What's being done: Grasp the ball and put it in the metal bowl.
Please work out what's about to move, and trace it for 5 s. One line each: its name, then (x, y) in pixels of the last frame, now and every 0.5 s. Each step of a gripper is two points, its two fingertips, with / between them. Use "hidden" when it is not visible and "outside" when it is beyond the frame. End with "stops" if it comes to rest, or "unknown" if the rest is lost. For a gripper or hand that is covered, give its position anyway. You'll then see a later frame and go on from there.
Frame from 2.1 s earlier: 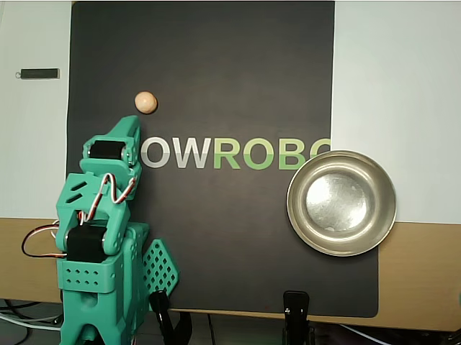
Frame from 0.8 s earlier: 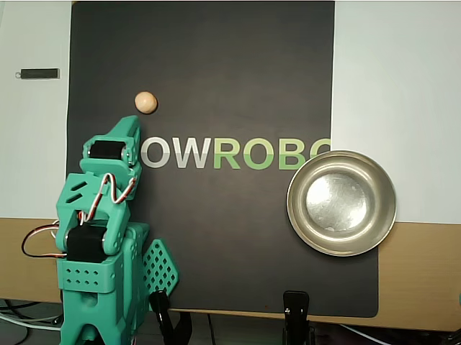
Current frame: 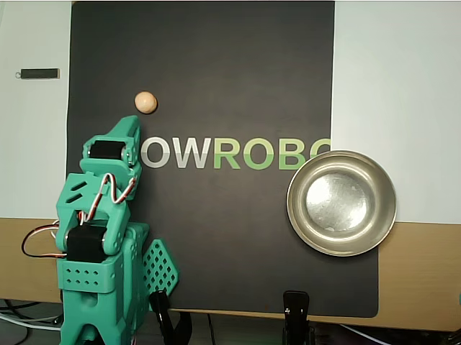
teal robot gripper: (137, 119)/(133, 116) (137, 119)/(133, 116) (137, 119)/(133, 116) (136, 118)/(133, 115) (135, 115)/(132, 111) (134, 112)/(131, 108) (133, 111)/(130, 107) (131, 111)/(129, 106) (130, 111)/(128, 105) (129, 105)/(125, 100) (128, 105)/(123, 102)

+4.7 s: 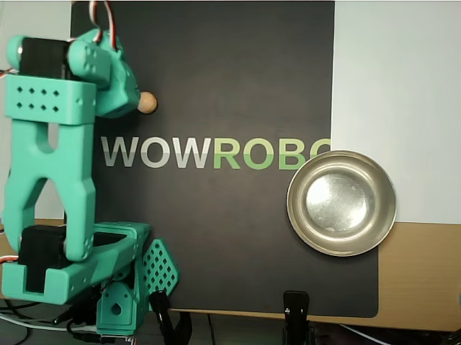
teal robot gripper: (128, 104)/(124, 100) (128, 105)/(122, 103) (129, 103)/(122, 101) (129, 100)/(123, 99) (133, 98)/(126, 97) (137, 95)/(131, 94) (142, 93)/(136, 92) (148, 96)/(141, 94) (153, 100)/(147, 98) (156, 103)/(147, 100) (156, 103)/(138, 97)

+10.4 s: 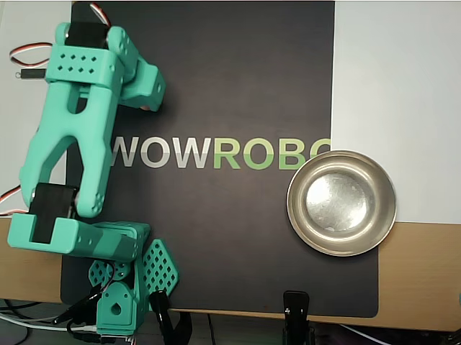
teal robot gripper: (151, 99)/(125, 95) (154, 97)/(128, 94) (157, 100)/(131, 96) (160, 101)/(133, 96) (160, 100)/(134, 96) (162, 101)/(135, 97) (162, 101)/(137, 98) (163, 102)/(142, 98) (164, 99)/(144, 96) (155, 107)/(134, 104) (151, 113)/(129, 110)

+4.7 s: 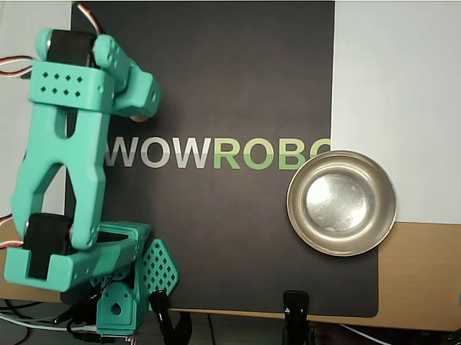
teal robot gripper: (151, 111)/(129, 109) (151, 114)/(129, 111) (175, 121)/(153, 114) (204, 141)/(185, 129) (238, 165)/(223, 147) (257, 193)/(246, 172) (267, 208)/(259, 187) (291, 213)/(284, 191) (314, 217)/(310, 195) (338, 221)/(335, 199) (371, 211)/(367, 189)

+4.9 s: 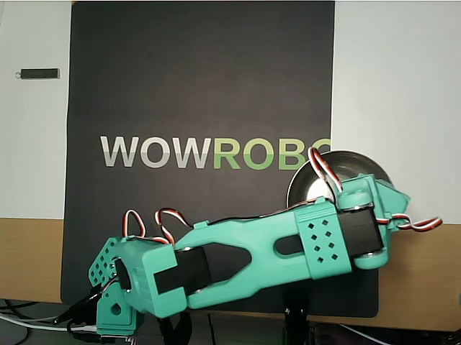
teal robot gripper: (370, 212)/(365, 190) (379, 208)/(374, 186) (360, 207)/(355, 185) (355, 208)/(350, 185) (349, 208)/(344, 186) (345, 208)/(340, 186) (345, 208)/(340, 186) (345, 208)/(340, 186) (345, 208)/(340, 184) (346, 208)/(339, 176) (346, 208)/(339, 175)

